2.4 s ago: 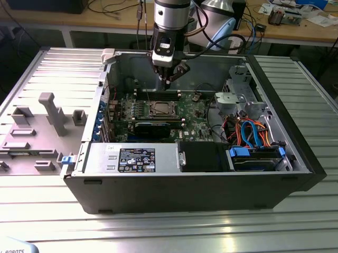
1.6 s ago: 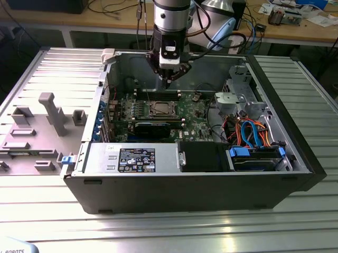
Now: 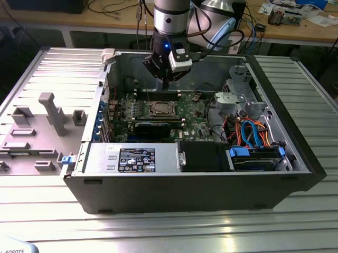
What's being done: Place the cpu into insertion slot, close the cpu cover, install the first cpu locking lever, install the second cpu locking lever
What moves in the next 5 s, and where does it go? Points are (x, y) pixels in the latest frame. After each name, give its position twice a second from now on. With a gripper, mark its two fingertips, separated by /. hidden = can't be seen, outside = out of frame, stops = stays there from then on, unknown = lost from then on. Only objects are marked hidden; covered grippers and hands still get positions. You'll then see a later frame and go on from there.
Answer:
gripper: (165, 89)/(165, 89) (165, 90)/(165, 90) (165, 90)/(165, 90) (162, 90)/(162, 90) (162, 90)/(161, 90) (162, 90)/(161, 90) (161, 90)/(161, 90) (160, 90)/(159, 90) (153, 91)/(153, 91) (150, 91)/(150, 91) (149, 91)/(149, 91)

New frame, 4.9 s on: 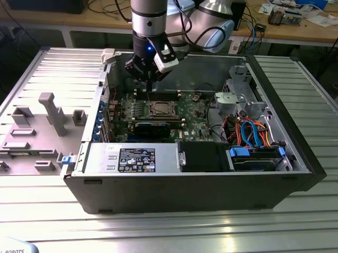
gripper: (149, 91)/(149, 91) (147, 91)/(147, 91) (144, 92)/(144, 92) (141, 93)/(141, 93) (141, 92)/(141, 92) (141, 90)/(141, 90) (142, 89)/(142, 89) (143, 89)/(143, 89) stops

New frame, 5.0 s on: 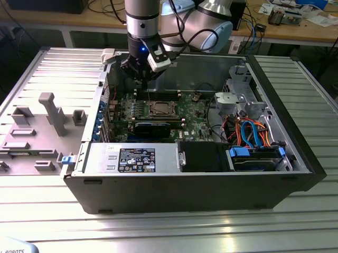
thin metal CPU locking lever: (148, 93) (151, 94) (155, 95) (158, 95) stops
gripper: (145, 90)/(144, 90) (147, 90)/(146, 90) (147, 90)/(147, 90) (149, 90)/(149, 90) (149, 90)/(149, 90) (149, 90)/(149, 90) (149, 90)/(149, 90) (149, 90)/(149, 90) (151, 91)/(151, 91) (154, 92)/(154, 92) (156, 93)/(156, 93)

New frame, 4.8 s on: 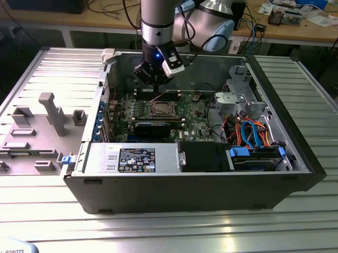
gripper: (155, 93)/(155, 93) (156, 93)/(156, 93) (157, 95)/(157, 95) (159, 94)/(159, 94) (160, 95)/(160, 95) (161, 95)/(161, 95) (163, 95)/(163, 95) (165, 96)/(164, 96) (166, 96)/(165, 96) stops

